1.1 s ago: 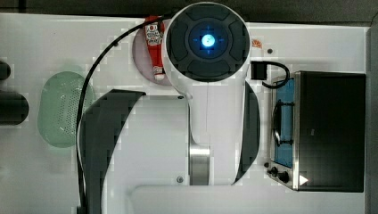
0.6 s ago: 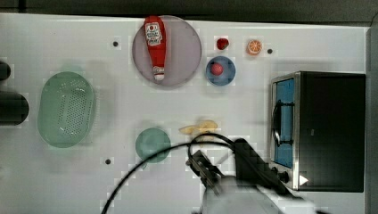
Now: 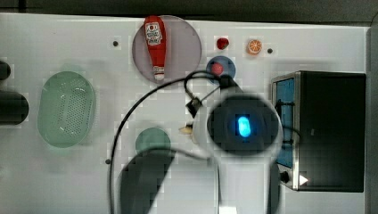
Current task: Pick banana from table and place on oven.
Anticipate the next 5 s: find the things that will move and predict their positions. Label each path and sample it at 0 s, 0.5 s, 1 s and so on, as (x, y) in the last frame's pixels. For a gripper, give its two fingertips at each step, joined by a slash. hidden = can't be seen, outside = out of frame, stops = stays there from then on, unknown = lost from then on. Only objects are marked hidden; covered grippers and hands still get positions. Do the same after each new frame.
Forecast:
peeled yellow banana: (200, 130) hidden (200, 130) (200, 130) hidden hidden hidden (247, 105) (321, 129) hidden hidden
gripper: (223, 144)/(200, 115) (215, 135)/(197, 114) (213, 137)/(196, 117) (207, 139)/(193, 122) (198, 136)/(191, 129) (198, 126)/(191, 119) (208, 112)/(198, 101) (255, 107)/(246, 95) (325, 138)/(318, 126) (334, 148)/(326, 137) (338, 140)/(318, 117)

